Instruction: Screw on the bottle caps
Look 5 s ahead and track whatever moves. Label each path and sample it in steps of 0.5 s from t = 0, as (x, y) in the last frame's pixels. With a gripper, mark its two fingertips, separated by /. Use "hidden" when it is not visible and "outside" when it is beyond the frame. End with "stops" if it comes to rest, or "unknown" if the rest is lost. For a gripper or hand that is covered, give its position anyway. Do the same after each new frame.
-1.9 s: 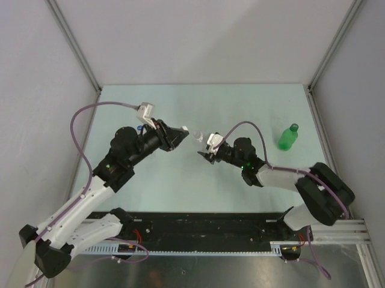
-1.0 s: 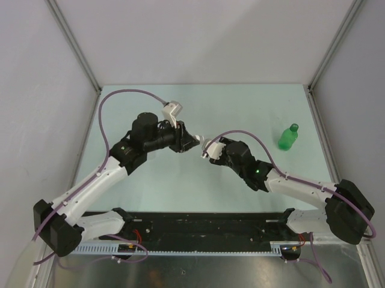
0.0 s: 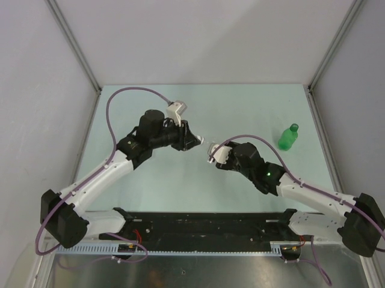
white bottle cap: (200, 140) (203, 140) (209, 139) (216, 136) (219, 136) (219, 143) (217, 150) hidden hidden hidden (225, 126)
clear plastic bottle: (217, 151) (219, 150) (225, 150) (229, 148) (231, 148) (231, 153) (229, 159) (225, 158) (223, 152) (225, 144) (232, 140)
robot's left gripper: (196, 140)/(200, 142) (199, 140)/(202, 143) (206, 141)/(208, 145) (215, 134)/(217, 139) (217, 134)/(218, 140) (218, 141)/(218, 148) (216, 149)/(215, 156) (220, 145)/(218, 167) (221, 137)/(221, 160) (218, 122)/(225, 146) (208, 118)/(218, 142)
robot's right gripper: (226, 156)/(231, 144) (225, 158)/(230, 146) (225, 160)/(231, 148) (232, 155)/(239, 144) (233, 153)/(241, 142) (231, 159)/(237, 147) (231, 167)/(236, 155) (221, 166)/(225, 153) (220, 156)/(225, 144) (221, 149)/(229, 137) (224, 145)/(234, 134)

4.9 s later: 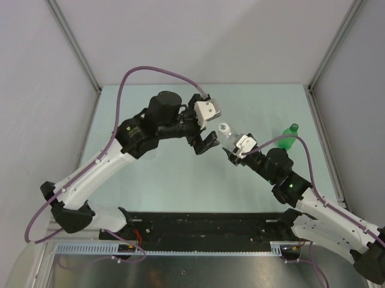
white bottle cap: (224, 128) (231, 117) hidden hidden hidden hidden hidden hidden hidden (238, 141) (235, 141)
clear plastic bottle: (232, 142) (236, 132) (240, 128) hidden hidden hidden hidden hidden hidden (235, 155) (234, 155)
robot's left gripper: (209, 118)/(219, 142) (202, 108)/(221, 122) (212, 100)/(236, 106) (225, 102)/(247, 107) (228, 103)/(244, 107) (228, 107)/(242, 111) (231, 109)/(240, 111) (234, 111)/(241, 113) (239, 123)/(243, 129) (242, 139)/(243, 147) (231, 123)/(240, 149)
robot's right gripper: (224, 146)/(233, 135) (233, 135)/(245, 128) (231, 128)/(244, 124) (228, 130)/(241, 126) (228, 131)/(241, 127) (229, 131)/(242, 126) (228, 132)/(241, 128) (228, 136)/(241, 130) (224, 148)/(234, 139) (220, 162)/(227, 150) (219, 162)/(226, 150)

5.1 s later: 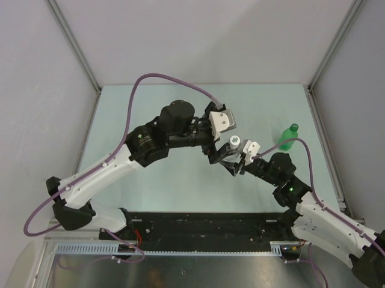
white bottle cap: (235, 141) (240, 117) hidden hidden hidden hidden hidden (230, 140) (231, 148) (233, 157) (233, 136)
clear plastic bottle: (233, 155) (242, 133) hidden hidden hidden hidden (233, 146) (232, 152) (230, 160) (230, 165) (231, 148)
robot's left gripper: (228, 125)/(236, 151) (213, 118)/(231, 137) (217, 105)/(237, 109) (223, 110)/(238, 113) (225, 111)/(236, 113) (228, 114)/(235, 115) (229, 124)/(235, 127) (233, 135)/(236, 141) (237, 150)/(236, 158) (235, 154)/(230, 180) (213, 131)/(224, 154)
robot's right gripper: (218, 159)/(226, 146) (229, 137)/(241, 130) (226, 134)/(238, 128) (227, 132)/(240, 126) (228, 132)/(240, 126) (228, 132)/(240, 127) (224, 147)/(234, 138) (219, 161)/(226, 149) (219, 172)/(223, 158) (218, 175)/(220, 160) (219, 157)/(225, 143)

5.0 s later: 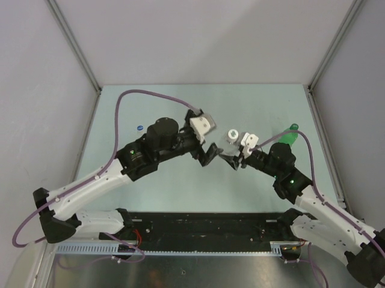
white bottle cap: (233, 134) (226, 119) hidden hidden hidden hidden (230, 138) (228, 160) (227, 175) (229, 169) (230, 133)
clear plastic bottle: (231, 146) (232, 133) hidden hidden hidden hidden (231, 151) (230, 168) (229, 180) (229, 175) (233, 147)
robot's left gripper: (208, 127)/(222, 149) (204, 110)/(226, 117) (214, 113)/(233, 116) (220, 114)/(232, 116) (223, 115)/(230, 116) (230, 120)/(237, 124) (235, 135)/(237, 142) (234, 160)/(232, 168) (231, 174)/(228, 181) (230, 163)/(217, 188) (210, 119)/(222, 140)
robot's right gripper: (220, 153)/(227, 141) (226, 136)/(237, 129) (224, 134)/(236, 127) (225, 134)/(236, 127) (225, 134)/(237, 127) (224, 142)/(234, 133) (221, 157)/(227, 144) (220, 178)/(221, 163) (222, 191)/(221, 176) (222, 188)/(220, 173) (225, 151)/(233, 140)

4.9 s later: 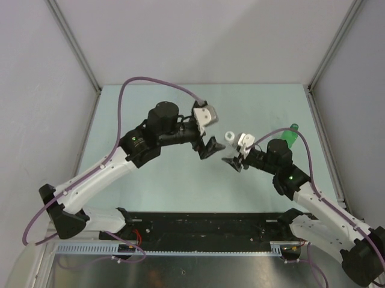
white bottle cap: (229, 136) (239, 114) hidden hidden hidden hidden hidden hidden hidden (224, 146) (224, 125)
clear plastic bottle: (232, 149) (239, 128) hidden (232, 133) (233, 133) (233, 133) (233, 140) (233, 156) (229, 168) (229, 158) (230, 139)
robot's left gripper: (215, 122)/(225, 146) (201, 108)/(222, 116) (215, 112)/(237, 116) (215, 114)/(231, 116) (217, 118)/(229, 120) (223, 120)/(229, 120) (223, 127)/(229, 129) (229, 141)/(231, 146) (232, 160)/(231, 164) (231, 136)/(235, 160) (207, 116)/(228, 128)
robot's right gripper: (223, 157)/(229, 145) (231, 131)/(242, 124) (228, 133)/(239, 126) (228, 133)/(239, 126) (232, 134)/(243, 128) (233, 135)/(244, 129) (231, 145)/(240, 136) (224, 166)/(230, 154) (222, 180)/(224, 166) (221, 165)/(225, 152) (223, 145)/(232, 135)

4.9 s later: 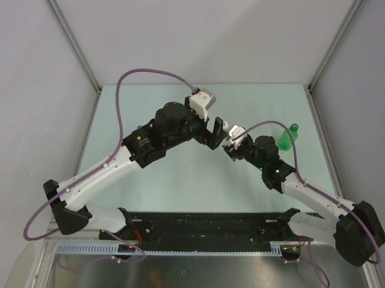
white bottle cap: (224, 125) hidden hidden hidden hidden (229, 130) (227, 149) (225, 159) (227, 125) (231, 115) hidden
clear plastic bottle: (230, 139) hidden (230, 134) (231, 134) (231, 134) (234, 142) (232, 160) (230, 168) (233, 138) (236, 129) hidden
robot's left gripper: (209, 119)/(228, 133) (204, 111)/(227, 113) (213, 117)/(230, 117) (216, 119)/(228, 119) (222, 121)/(227, 121) (227, 127)/(231, 130) (224, 151)/(224, 155) (224, 152)/(222, 170) (204, 128)/(220, 144) (201, 103)/(223, 106) (212, 108)/(233, 110)
robot's right gripper: (223, 145)/(231, 135) (226, 137)/(237, 129) (229, 135)/(240, 128) (231, 133)/(242, 126) (232, 134)/(243, 127) (229, 146)/(238, 137) (224, 172)/(227, 159) (224, 181)/(225, 167) (228, 140)/(237, 131) (232, 128)/(244, 122) (233, 128)/(244, 122)

